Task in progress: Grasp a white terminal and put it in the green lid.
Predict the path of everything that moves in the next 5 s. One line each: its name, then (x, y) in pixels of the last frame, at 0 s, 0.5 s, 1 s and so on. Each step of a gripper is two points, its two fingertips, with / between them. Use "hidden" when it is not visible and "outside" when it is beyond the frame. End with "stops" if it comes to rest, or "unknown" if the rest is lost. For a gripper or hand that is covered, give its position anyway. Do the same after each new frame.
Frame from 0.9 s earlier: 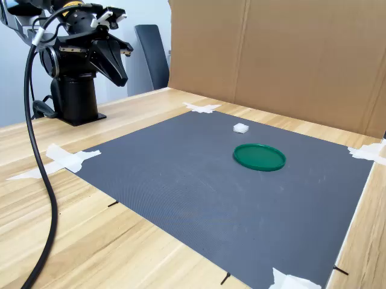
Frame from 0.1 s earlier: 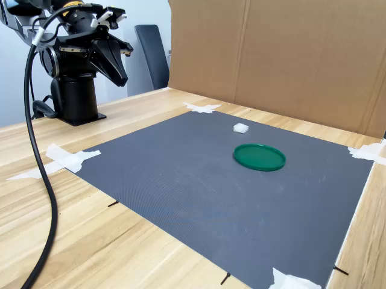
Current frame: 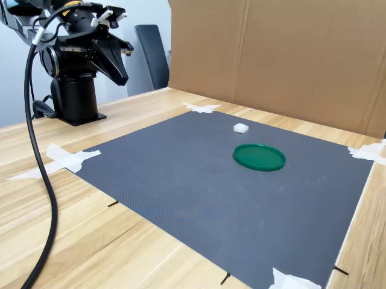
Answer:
black robot gripper: (122, 84)/(125, 81) (136, 46)/(141, 44) (155, 20)/(160, 18) outside outside outside (263, 34)/(250, 34) (250, 51)/(237, 49) (240, 68)/(228, 64) (240, 83)/(227, 79) (242, 99)/(227, 95)

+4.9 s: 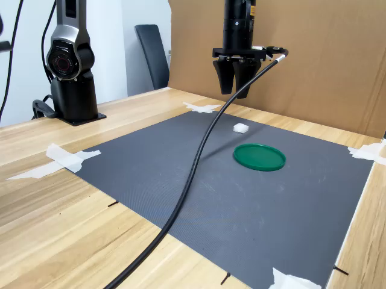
white terminal block: (241, 128) (241, 128) (241, 128) (241, 128) (242, 122) (251, 109) (258, 121) (255, 151) stops
black robot gripper: (241, 98)/(226, 93) (244, 105)/(228, 100) (247, 112)/(231, 106) (248, 123)/(232, 116) (248, 128)/(234, 121) (253, 113)/(244, 110) (258, 126)/(252, 121) (255, 156)/(249, 147) (262, 111)/(254, 104) (250, 62)/(243, 60) (203, 59)/(200, 57)

